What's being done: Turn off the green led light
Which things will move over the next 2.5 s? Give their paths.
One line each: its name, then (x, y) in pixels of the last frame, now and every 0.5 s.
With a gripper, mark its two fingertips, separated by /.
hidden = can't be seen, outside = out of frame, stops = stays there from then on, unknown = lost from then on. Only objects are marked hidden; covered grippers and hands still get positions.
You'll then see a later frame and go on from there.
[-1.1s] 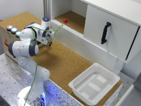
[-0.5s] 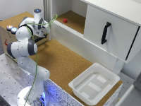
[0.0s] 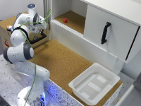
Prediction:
gripper: (42, 29)/(35, 27) (40, 27)/(33, 25) (36, 25)/(28, 25) (26, 24)/(18, 25) (20, 25)/(13, 26) (18, 28)/(17, 28)

